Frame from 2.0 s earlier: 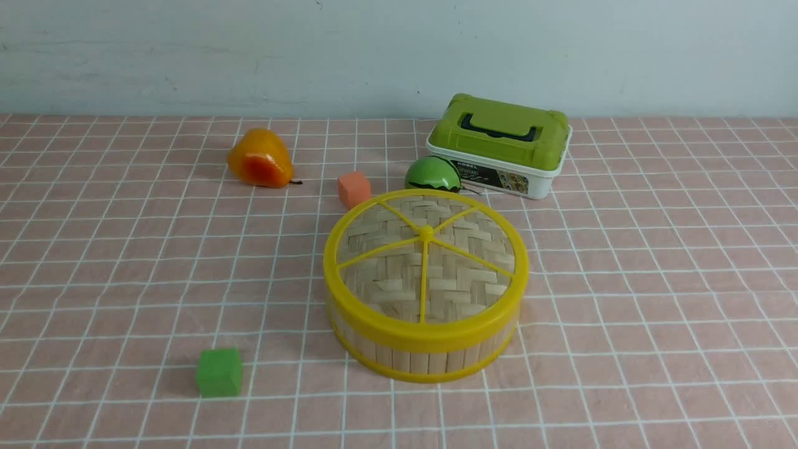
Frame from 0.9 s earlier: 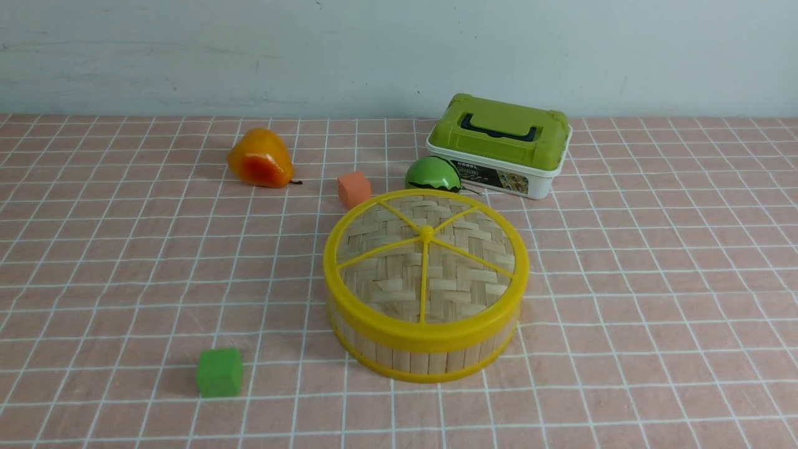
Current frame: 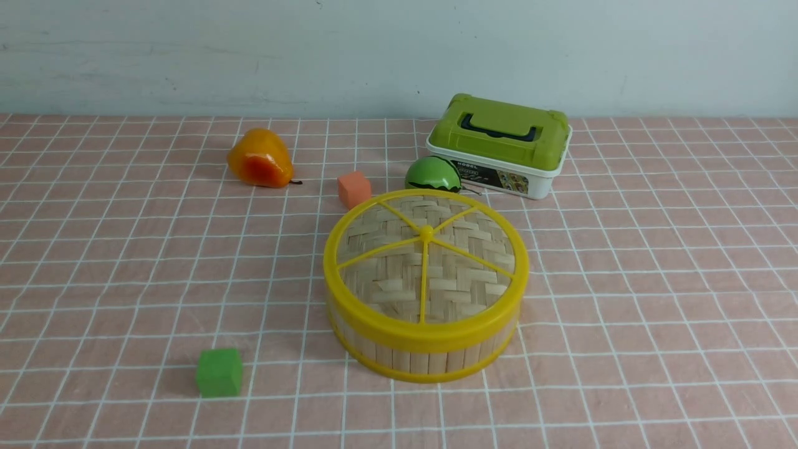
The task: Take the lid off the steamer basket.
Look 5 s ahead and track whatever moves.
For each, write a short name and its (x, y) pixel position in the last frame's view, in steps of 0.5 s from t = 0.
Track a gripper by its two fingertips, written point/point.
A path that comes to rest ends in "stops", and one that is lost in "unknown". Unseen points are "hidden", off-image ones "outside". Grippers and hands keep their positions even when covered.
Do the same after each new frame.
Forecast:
yellow-rimmed woven steamer lid: (426, 268) (426, 268) (426, 268) (426, 268) (426, 268) (426, 268) (426, 268) (426, 268) (471, 217) (532, 178) (616, 239)
robot's right gripper: outside outside outside outside (668, 262)/(669, 261) (508, 193)/(516, 189) (421, 226)/(452, 208) (410, 238)/(433, 225) (421, 228)/(428, 224) (545, 105)/(554, 99) (701, 211)/(711, 209)

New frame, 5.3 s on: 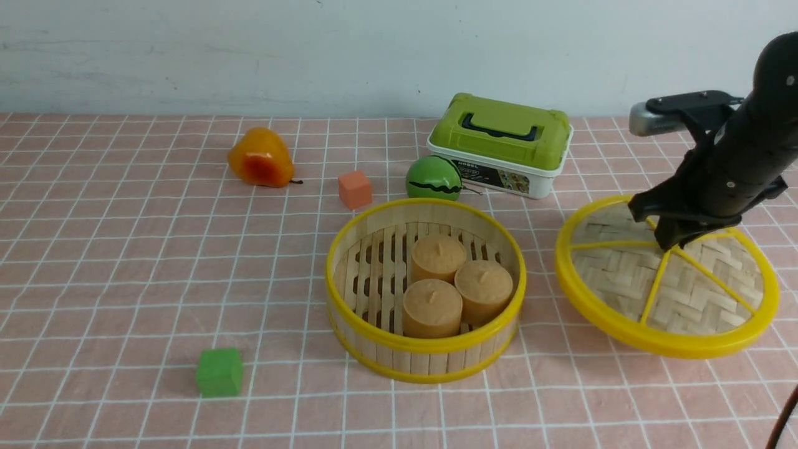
yellow-rimmed woven steamer lid: (667, 276) (653, 295) (645, 307) stops
robot's right gripper: (662, 238)/(671, 236) (639, 270)/(655, 267) (668, 204)/(698, 198) outside outside outside outside outside outside stops

